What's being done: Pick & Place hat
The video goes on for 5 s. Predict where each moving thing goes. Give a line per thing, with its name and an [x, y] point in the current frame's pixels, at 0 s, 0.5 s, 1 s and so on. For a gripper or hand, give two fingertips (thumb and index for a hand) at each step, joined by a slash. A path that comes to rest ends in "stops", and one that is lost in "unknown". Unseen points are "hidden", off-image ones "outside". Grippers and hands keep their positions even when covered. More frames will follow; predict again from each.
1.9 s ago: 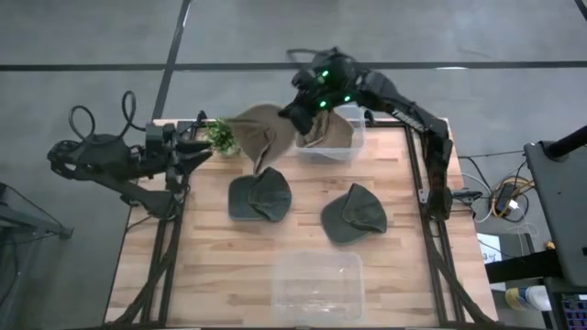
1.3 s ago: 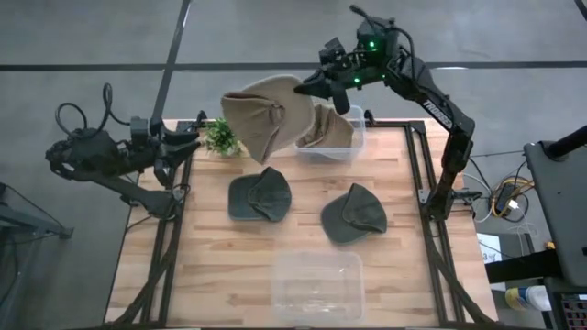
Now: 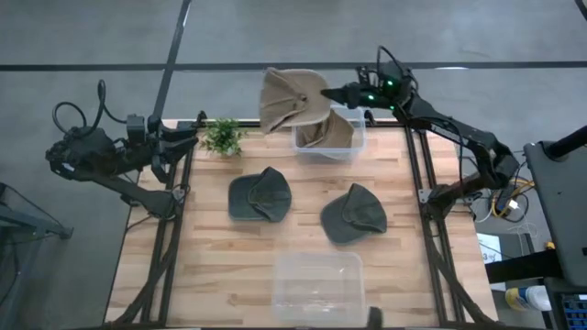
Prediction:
tan cap: [293, 98] [325, 116] [327, 120] [326, 125] stops
robot's left gripper: [208, 134]/[210, 141] [208, 134]/[210, 141] [208, 134]/[210, 141] [208, 135]/[211, 142] [209, 136]/[211, 143] [219, 156]/[224, 161] [234, 184]/[238, 189] [238, 182]/[242, 187] [248, 171]/[251, 176] stops
robot's right gripper: [321, 90]/[321, 90] [345, 109]/[345, 109] [346, 113]/[346, 113] [342, 117]/[345, 117] [356, 101]/[361, 101] [363, 95]/[366, 94] [353, 102]/[356, 100] [348, 107]/[349, 103] [344, 115]/[344, 110] stops

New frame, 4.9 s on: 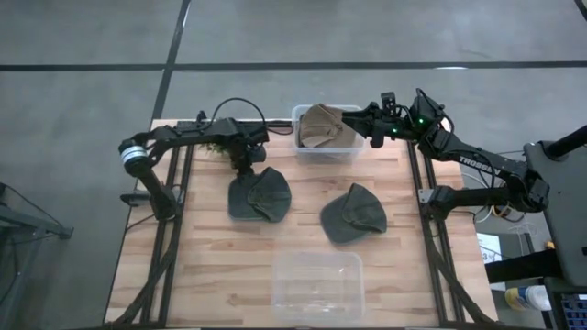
dark green cap: [260, 196] [261, 202] [261, 206] [259, 206] [256, 206] [258, 198] [272, 180] [291, 177] [303, 208] [309, 249] [313, 270]
robot's left gripper: [248, 172]/[250, 178] [252, 176]/[253, 182] [249, 187]/[251, 192] [242, 196]/[244, 200] [241, 199]/[241, 199] [233, 193]/[233, 193] [244, 176]/[244, 176] [261, 176]/[261, 176] [272, 204]/[272, 204] [278, 239]/[278, 239] [287, 265]/[287, 265]

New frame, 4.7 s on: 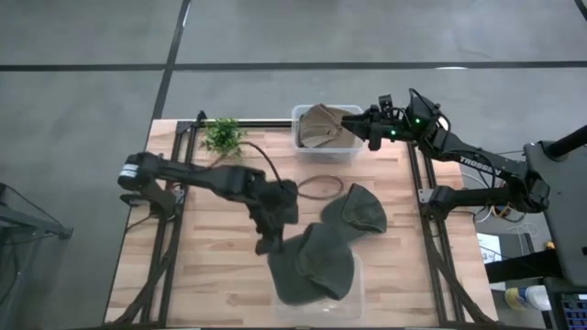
dark green cap: [312, 265] [315, 273] [317, 281] stops
robot's left gripper: [284, 251]/[284, 251] [290, 266]/[290, 266] [293, 263]/[293, 263] [294, 260]/[293, 266] [305, 241]/[304, 249] [314, 198]/[317, 204] [320, 168]/[325, 173] [326, 180]/[331, 184] [330, 187]/[335, 192] [332, 196]/[336, 202] [332, 199]/[336, 205]
robot's right gripper: [341, 123]/[342, 118] [340, 130]/[341, 126] [340, 130]/[341, 125] [340, 130]/[341, 125] [341, 139]/[340, 134] [358, 139]/[355, 132] [389, 141]/[386, 136] [391, 145]/[388, 140] stops

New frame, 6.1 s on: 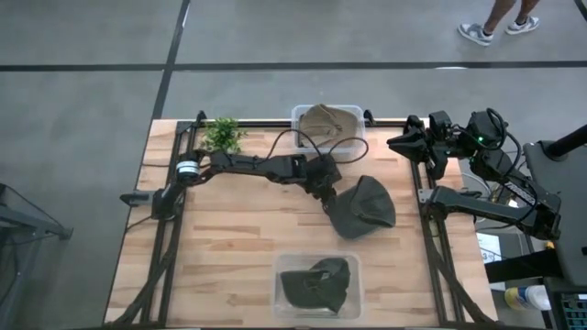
dark green cap: [361, 209] [348, 218] [336, 227] [316, 256] [318, 269] [318, 275] stops
human hand: outside outside outside outside outside outside outside outside [109, 3]/[110, 17] [31, 22]/[36, 49] outside
robot's left gripper: [341, 199]/[341, 200] [337, 199]/[337, 199] [310, 202]/[310, 202] [290, 232]/[290, 232] [293, 243]/[293, 244] [301, 264]/[301, 266] [305, 255]/[306, 258] [301, 250]/[302, 254] [300, 248]/[303, 260] [290, 214]/[293, 224] [306, 192]/[306, 192]
robot's right gripper: [388, 146]/[387, 143] [387, 144]/[386, 141] [383, 143]/[382, 139] [377, 142]/[376, 139] [377, 142]/[376, 139] [375, 142]/[375, 139] [376, 145]/[375, 142] [374, 148]/[373, 145] [374, 148]/[373, 145] [369, 161]/[369, 160] [373, 157]/[373, 157]

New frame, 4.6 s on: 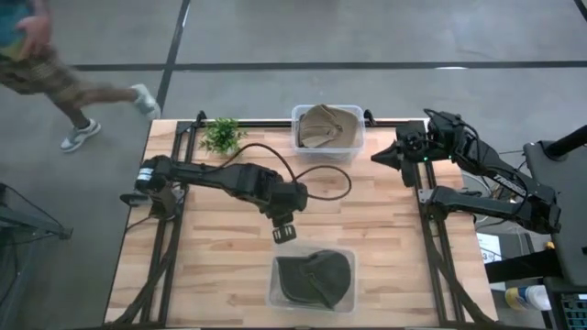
robot's left gripper: [291, 213]/[292, 217] [297, 186]/[297, 187] [253, 173]/[253, 173] [237, 181]/[237, 181] [229, 173]/[229, 173] [234, 183]/[234, 183] stops
robot's right gripper: [370, 160]/[370, 159] [375, 160]/[375, 160] [378, 169]/[378, 168] [380, 185]/[380, 185] [374, 191]/[374, 191] [368, 188]/[368, 188] stops

